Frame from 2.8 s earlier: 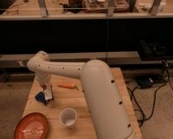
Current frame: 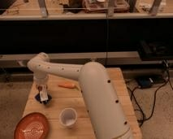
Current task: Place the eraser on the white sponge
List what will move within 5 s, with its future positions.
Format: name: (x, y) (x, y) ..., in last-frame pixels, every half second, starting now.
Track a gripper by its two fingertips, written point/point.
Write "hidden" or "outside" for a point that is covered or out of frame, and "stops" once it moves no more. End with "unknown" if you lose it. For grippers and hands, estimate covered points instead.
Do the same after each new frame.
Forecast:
robot's right gripper: (41, 88)/(40, 88) (40, 88)/(39, 88) (40, 88)/(39, 88) (38, 89)/(37, 89) (41, 90)/(33, 90) (43, 90)/(33, 90) (44, 90)/(38, 90) (45, 89)/(41, 89) (48, 89)/(39, 88) (49, 89)/(31, 88) (46, 89)/(27, 89)

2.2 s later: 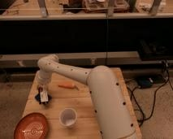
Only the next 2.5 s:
robot's right gripper: (44, 90)/(34, 90) (45, 90)/(36, 90) (43, 90)/(40, 90) (45, 89)/(41, 89) (50, 89)/(37, 88) (47, 89)/(28, 89)

